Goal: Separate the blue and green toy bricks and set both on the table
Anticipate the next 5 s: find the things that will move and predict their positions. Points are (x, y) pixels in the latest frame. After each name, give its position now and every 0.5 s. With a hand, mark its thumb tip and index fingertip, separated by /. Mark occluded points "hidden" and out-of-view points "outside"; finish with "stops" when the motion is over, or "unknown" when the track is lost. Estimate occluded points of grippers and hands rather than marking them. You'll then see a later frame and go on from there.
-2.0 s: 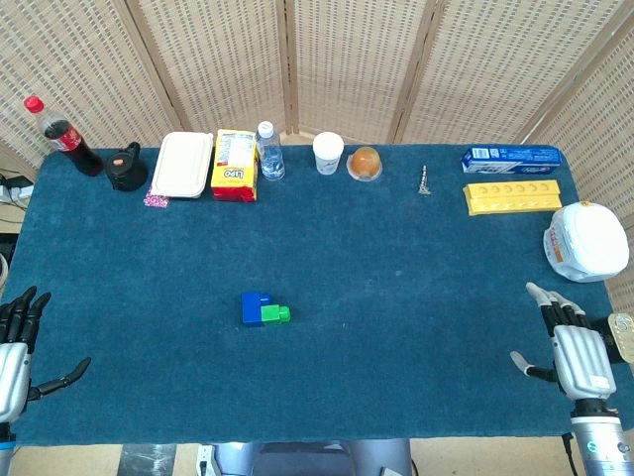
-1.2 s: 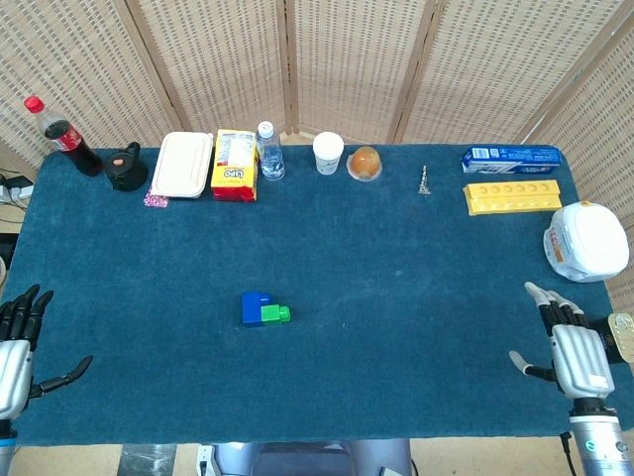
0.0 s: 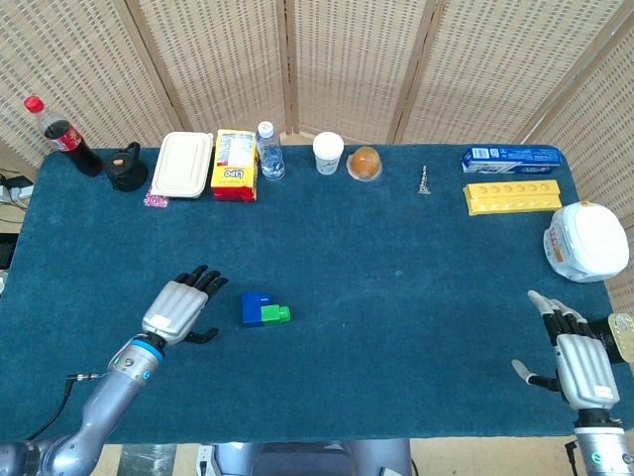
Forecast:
blue toy brick: (255, 308) (255, 308) (255, 308) (264, 303) (297, 291) (344, 298) (374, 302) (386, 302) (391, 302) (395, 300) (400, 302)
green toy brick: (275, 314) (275, 314) (276, 314) (285, 310) (316, 300) (362, 310) (394, 314) (406, 313) (412, 312) (416, 308) (421, 310)
left robot hand: (217, 330)/(227, 281) (245, 330)/(255, 283) (255, 327)/(263, 284) (268, 321)/(276, 282) (297, 311)/(311, 272) (342, 318)/(360, 280) (371, 323)/(390, 283) (384, 323)/(401, 283) (390, 323)/(404, 282) (395, 321)/(407, 280) (401, 323)/(412, 281)
right robot hand: (513, 361)/(529, 292) (523, 362)/(541, 294) (528, 363)/(547, 295) (520, 361)/(538, 294) (481, 351)/(491, 289) (446, 339)/(452, 282) (430, 336)/(432, 289) (420, 332)/(422, 289) (417, 330)/(419, 288) (416, 328)/(418, 287) (414, 323)/(419, 288)

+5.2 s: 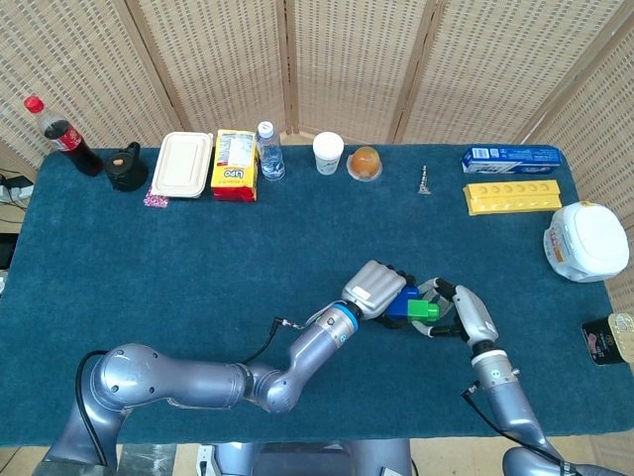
blue toy brick: (402, 302) (400, 302) (395, 302) (382, 300) (345, 292) (332, 296) (333, 304) (333, 310) stops
green toy brick: (423, 310) (423, 311) (428, 311) (438, 311) (442, 316) (423, 322) (413, 324) stops
left robot hand: (403, 323)/(414, 282) (402, 323)/(413, 282) (395, 323)/(407, 282) (381, 320)/(394, 279) (346, 312)/(357, 272) (333, 315)/(344, 275) (336, 322)/(346, 280) (337, 327)/(348, 283) (315, 309)/(331, 258) (232, 309)/(240, 253) (127, 342)/(116, 285)
right robot hand: (413, 321)/(419, 289) (412, 321)/(419, 290) (417, 321)/(426, 297) (428, 321)/(439, 297) (437, 327)/(443, 302) (444, 327)/(447, 293) (451, 323)/(455, 282) (457, 320)/(462, 279) (457, 318)/(462, 277) (475, 325)/(478, 288) (495, 342)/(500, 305)

